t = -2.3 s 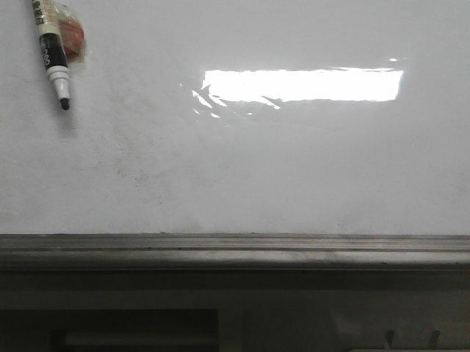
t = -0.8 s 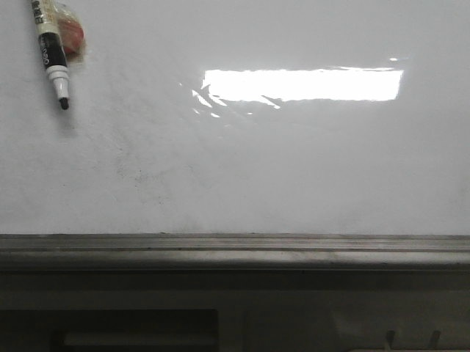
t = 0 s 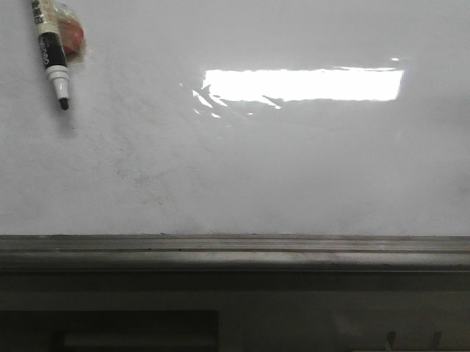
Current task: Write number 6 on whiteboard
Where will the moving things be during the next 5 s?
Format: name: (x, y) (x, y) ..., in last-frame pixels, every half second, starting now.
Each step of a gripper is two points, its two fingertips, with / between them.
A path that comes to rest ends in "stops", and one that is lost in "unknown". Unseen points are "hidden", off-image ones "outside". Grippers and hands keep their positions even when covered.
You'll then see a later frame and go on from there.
black marker with taped red magnet: (54, 40) (54, 40) (54, 35) (37, 37) (90, 77) (99, 71) (107, 65) (96, 67) (204, 13) hidden hidden
left gripper: outside outside (78, 37)/(50, 60) (44, 64)/(31, 70) (79, 132)/(68, 126) (86, 126)/(73, 122) (92, 121)/(79, 118) (84, 100)/(71, 99) outside outside outside

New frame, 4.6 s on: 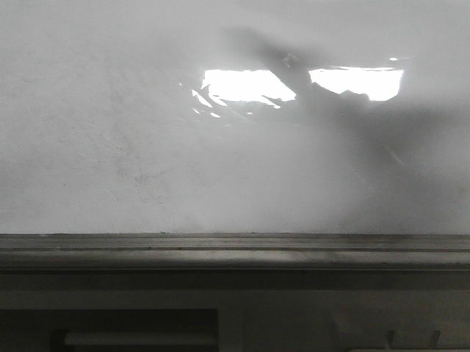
black marker with taped red magnet: hidden (304, 67) (298, 26) (204, 0) (166, 6) (147, 7) (121, 6) (83, 1) (20, 0) (25, 27) (49, 61)
left gripper: outside outside outside outside outside outside (125, 47)/(101, 48) outside outside outside (76, 93)/(48, 101)
right gripper: outside (342, 34)/(364, 50) (341, 0)/(358, 7) outside outside outside outside outside outside outside outside

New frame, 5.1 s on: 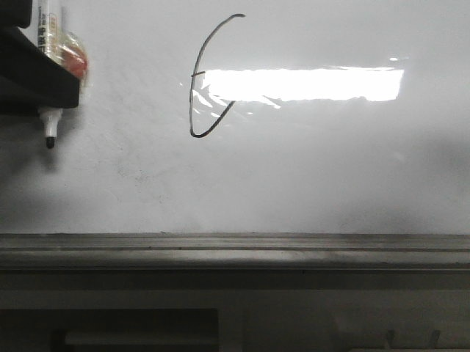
left gripper: (76, 93)/(48, 101) (76, 26)/(14, 53) outside outside outside outside outside outside outside outside outside

